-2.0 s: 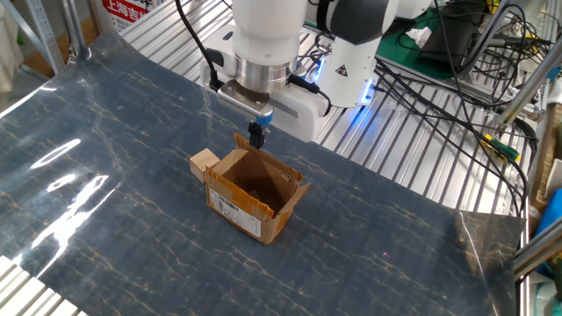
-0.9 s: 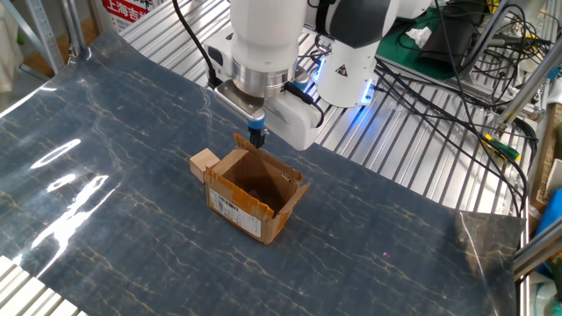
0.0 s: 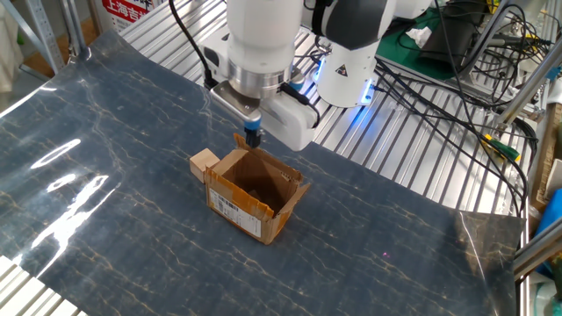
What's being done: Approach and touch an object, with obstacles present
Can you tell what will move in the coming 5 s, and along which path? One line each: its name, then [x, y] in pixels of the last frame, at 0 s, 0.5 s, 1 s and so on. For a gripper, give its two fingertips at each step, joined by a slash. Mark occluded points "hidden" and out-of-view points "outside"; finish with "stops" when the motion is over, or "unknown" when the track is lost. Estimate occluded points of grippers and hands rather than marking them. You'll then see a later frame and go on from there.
gripper: [252, 144]/[252, 144] [242, 144]/[242, 144] [242, 145]/[242, 145] [242, 144]/[242, 144] [243, 144]/[243, 144] [243, 140]/[243, 140] [234, 129]/[234, 129] [226, 125]/[226, 125] stops

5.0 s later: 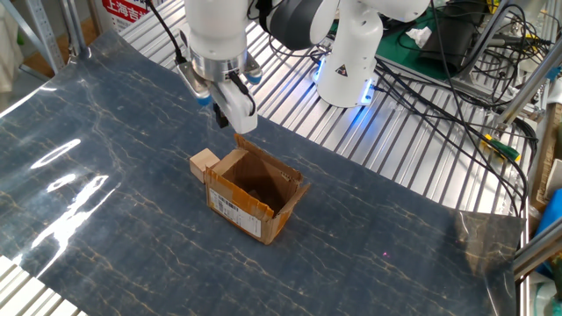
gripper: [222, 124]/[222, 124] [222, 124]/[222, 124] [223, 124]/[223, 124] [224, 124]/[224, 124] [230, 115]/[230, 115] [225, 114]/[225, 114] [223, 117]/[223, 117] [222, 120]/[222, 120] [219, 132]/[219, 132] [219, 135]/[219, 135] [218, 141]/[218, 141]

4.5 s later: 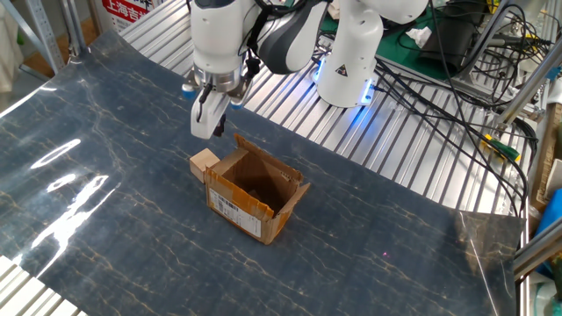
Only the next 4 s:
gripper: [219, 134]/[219, 134] [218, 140]/[218, 140] [218, 143]/[218, 143] [216, 150]/[216, 150] [213, 153]/[213, 153] [204, 156]/[204, 156] [206, 146]/[206, 146] [209, 136]/[209, 136] [213, 130]/[213, 130]

